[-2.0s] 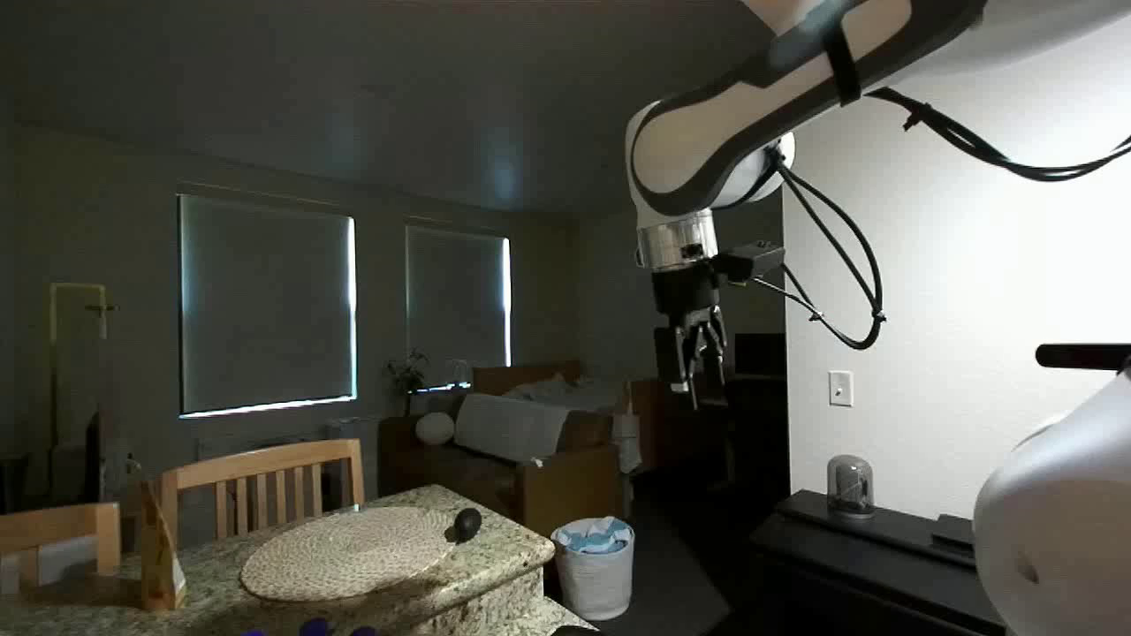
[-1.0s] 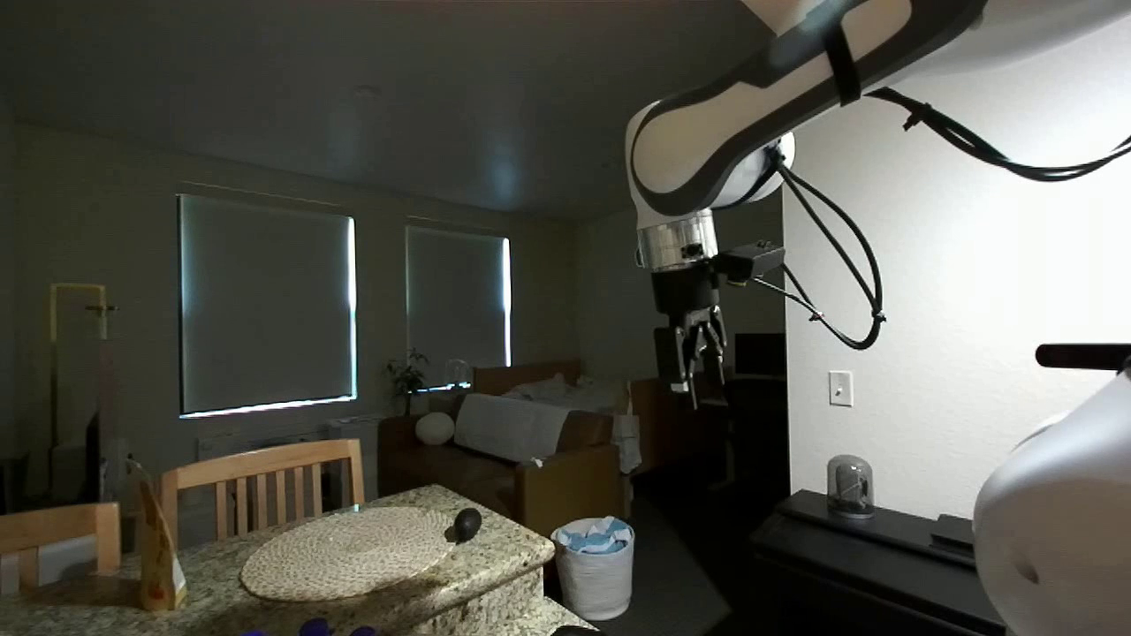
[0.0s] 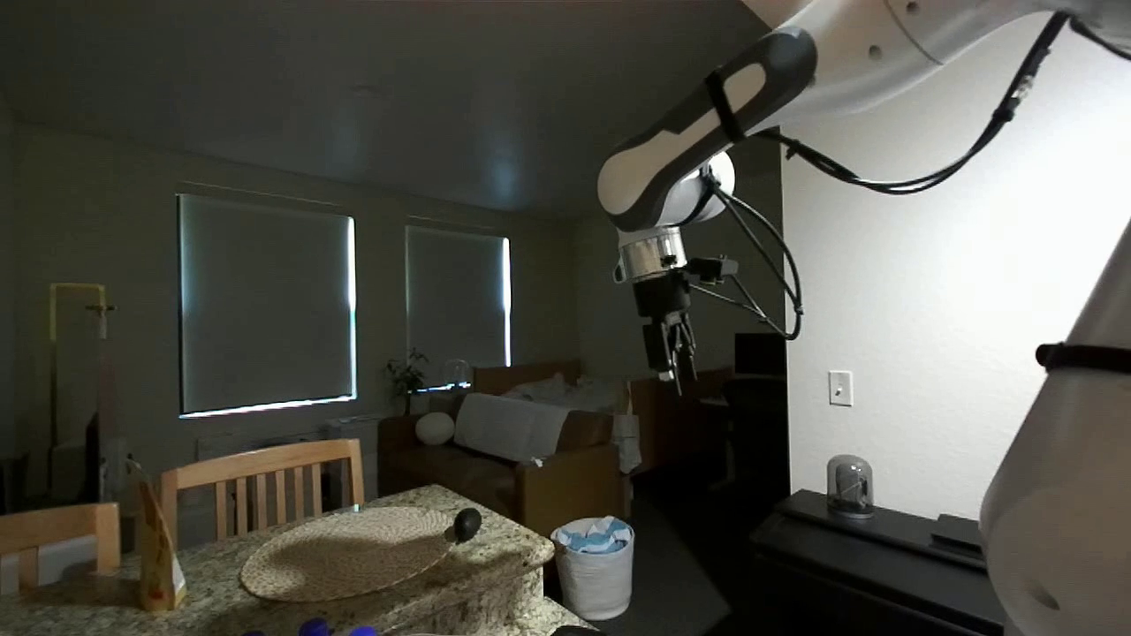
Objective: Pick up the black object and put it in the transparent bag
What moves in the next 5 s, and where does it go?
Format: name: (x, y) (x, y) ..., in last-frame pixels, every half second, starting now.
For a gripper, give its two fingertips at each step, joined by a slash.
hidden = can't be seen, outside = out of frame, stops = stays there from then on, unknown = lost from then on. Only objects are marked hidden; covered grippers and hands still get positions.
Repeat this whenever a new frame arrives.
gripper: (690, 383)/(675, 398) (596, 402)/(576, 415) (585, 408)/(564, 421) (544, 433)/(510, 436) (474, 456)/(431, 455) (491, 457)/(450, 452) (470, 515)/(427, 508) (475, 501)/(436, 490) (482, 510)/(444, 499) (489, 526)/(451, 516) (491, 533)/(453, 524)

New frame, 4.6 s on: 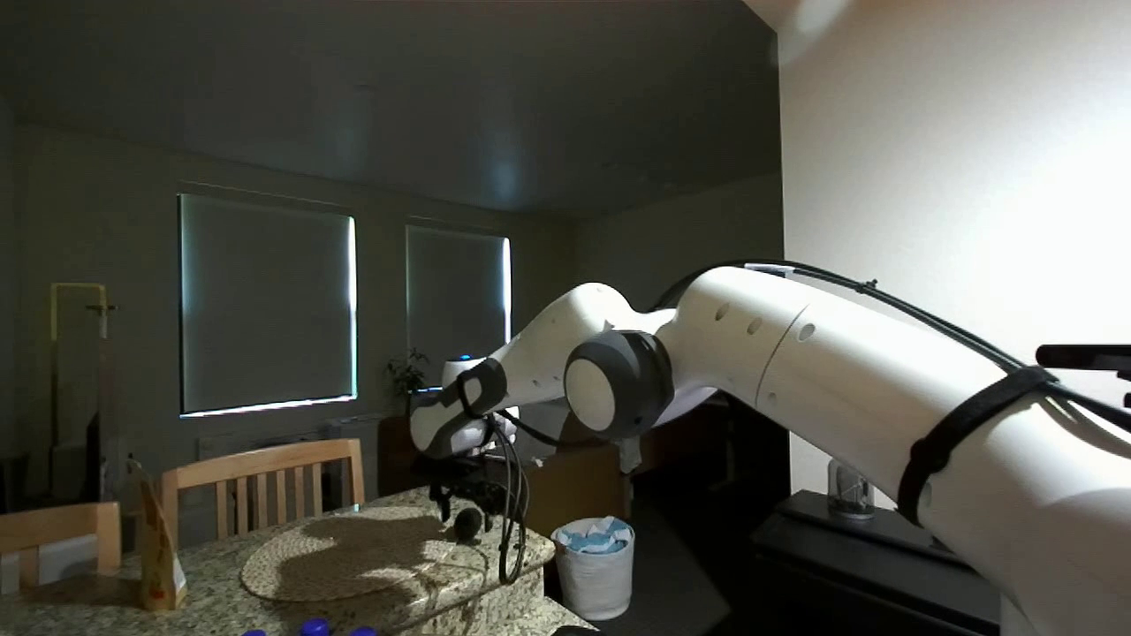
black ladle: (467, 526) (469, 526) (472, 526) (464, 519) (452, 492) (450, 473) (444, 481) (437, 490) (418, 517) (410, 541) (432, 517)
gripper: (488, 529)/(450, 520) (494, 531)/(456, 523) (494, 528)/(466, 522) (480, 526)/(468, 523) (455, 494)/(451, 492) (455, 476)/(450, 475) (464, 472)/(459, 471) (448, 485)/(443, 484) (424, 517)/(418, 518) (407, 553)/(401, 556) (445, 517)/(442, 520)

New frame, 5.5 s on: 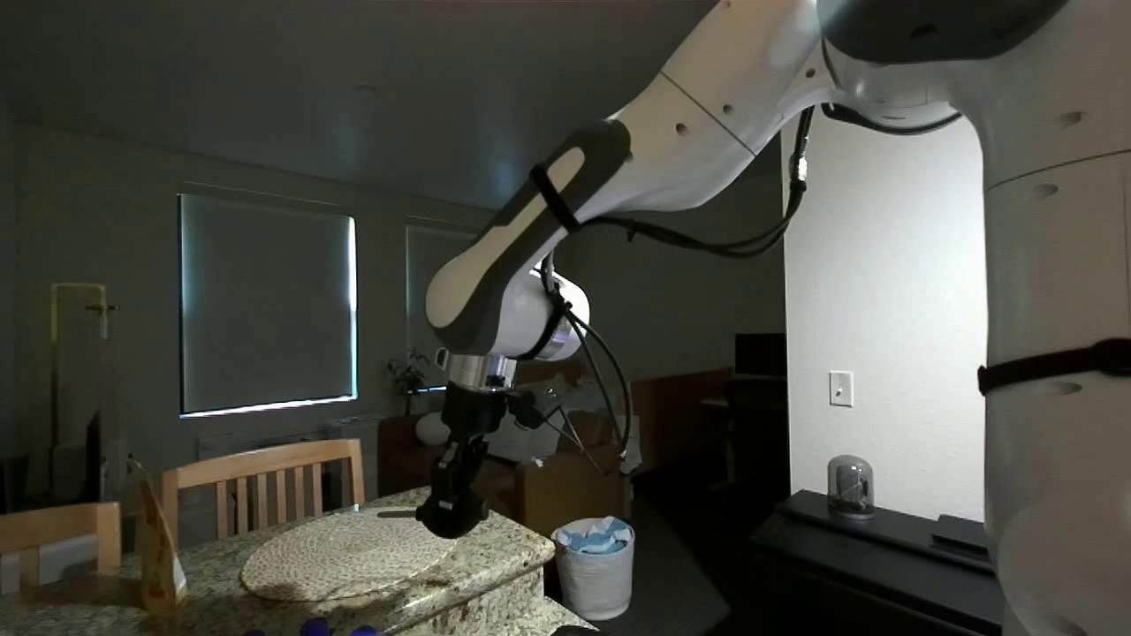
black ladle: (440, 514) (481, 574) (518, 631) (546, 598) (570, 569) (565, 573) (564, 577) (554, 583) (533, 595) (515, 608) (496, 620)
gripper: (450, 520)/(447, 523) (490, 584)/(487, 587) outside outside (581, 575)/(578, 577) (581, 574)/(578, 577) (579, 581)/(576, 583) (569, 591)/(566, 593) (545, 596)/(541, 599) (528, 613)/(524, 616) (506, 629)/(502, 633)

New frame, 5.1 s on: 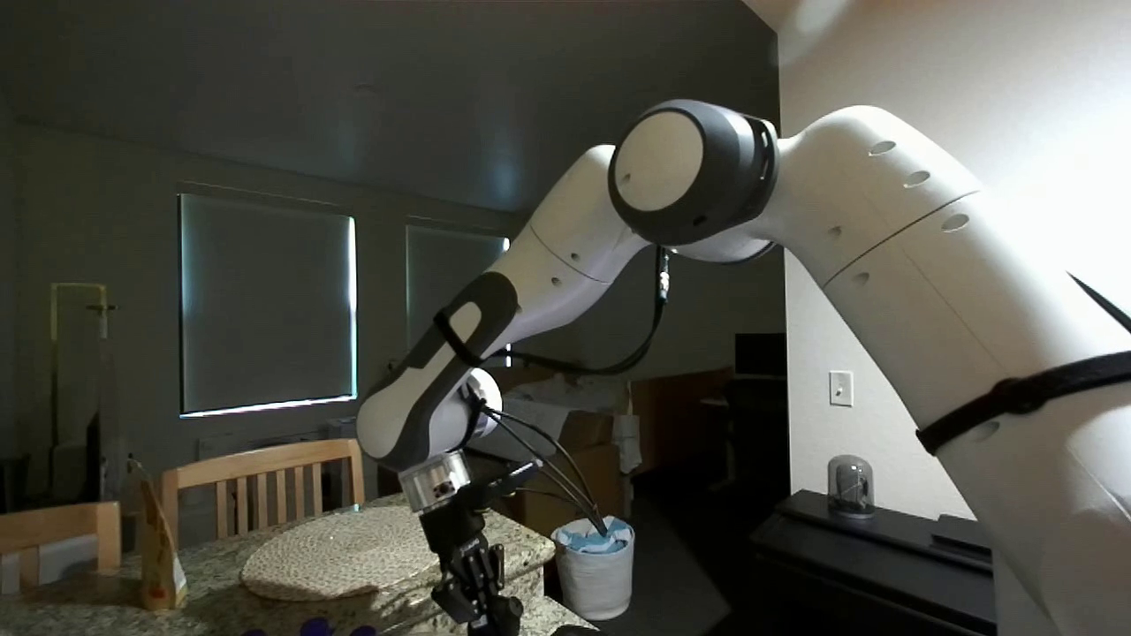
black ladle: (491, 624) (472, 628) (452, 633) hidden hidden hidden hidden hidden hidden hidden hidden
gripper: (500, 634)/outside (477, 634)/outside outside outside outside (422, 623)/outside (394, 620)/(377, 634) (390, 558)/(387, 561) (392, 545)/(389, 548) (411, 521)/(405, 525) (419, 450)/(382, 463)

